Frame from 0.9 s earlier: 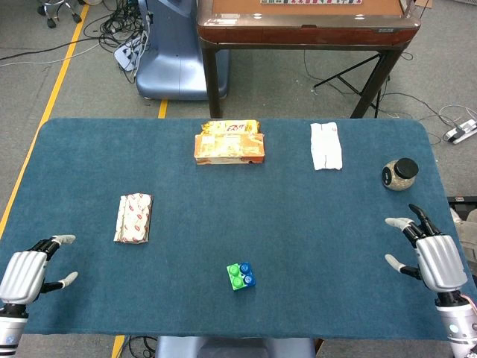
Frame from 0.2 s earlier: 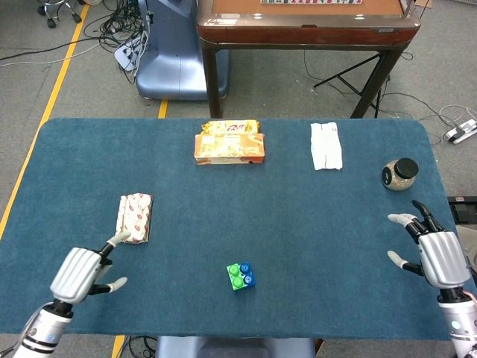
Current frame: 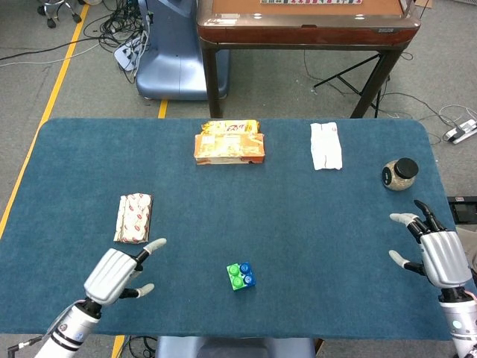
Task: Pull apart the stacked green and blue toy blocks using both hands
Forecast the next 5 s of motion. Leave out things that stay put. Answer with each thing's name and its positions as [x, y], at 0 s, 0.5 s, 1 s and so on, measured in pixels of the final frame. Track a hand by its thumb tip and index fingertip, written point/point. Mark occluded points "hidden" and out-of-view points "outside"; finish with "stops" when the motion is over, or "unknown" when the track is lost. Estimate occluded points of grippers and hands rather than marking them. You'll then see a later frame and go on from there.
green toy block: [236, 277] [236, 277] [236, 277] [236, 277] [236, 276] [228, 266] [228, 266] [227, 266] [227, 268] [226, 253] [225, 235]
blue toy block: [247, 274] [247, 274] [247, 274] [247, 274] [247, 274] [239, 271] [239, 271] [238, 271] [239, 272] [242, 255] [242, 234]
left robot hand: [154, 286]/[165, 241] [214, 308]/[239, 266] [235, 301]/[261, 263] [240, 297]/[267, 259] [242, 289]/[265, 248] [222, 278]/[244, 239] [221, 281]/[239, 248] [221, 280]/[236, 253] [223, 282]/[235, 255] [225, 268]/[231, 238] [226, 251]/[227, 219]
right robot hand: [390, 251]/[391, 216] [392, 252]/[394, 216] [393, 253]/[394, 218] [390, 254]/[391, 219] [391, 254]/[393, 219] [389, 254]/[390, 219] [388, 254]/[389, 219] [388, 255]/[388, 220] [385, 254]/[385, 219] [354, 249]/[352, 213] [317, 242]/[311, 202]

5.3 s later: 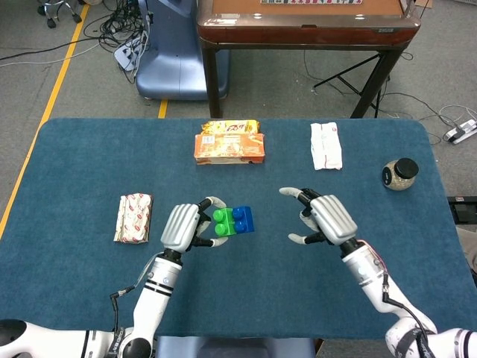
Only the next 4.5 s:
green toy block: [224, 222] [222, 222] [222, 223] [220, 225] [219, 225] [214, 230] [216, 249] [229, 267] [238, 273] [238, 273]
blue toy block: [241, 220] [239, 220] [239, 221] [238, 223] [239, 223] [251, 224] [268, 223] [270, 216] stops
left robot hand: [227, 238]/[225, 207] [224, 239]/[222, 207] [224, 240]/[223, 208] [223, 241]/[221, 210] [221, 241]/[220, 210] [216, 246]/[215, 216] [207, 259]/[211, 222] [182, 261]/[188, 215] [120, 253]/[120, 213] [67, 255]/[63, 216]
right robot hand: [289, 236]/[279, 191] [261, 238]/[251, 183] [249, 237]/[241, 190] [245, 239]/[238, 209] [248, 238]/[241, 209] [263, 238]/[256, 210] [287, 239]/[276, 203] [318, 237]/[307, 187] [362, 236]/[357, 187] [385, 241]/[385, 198]

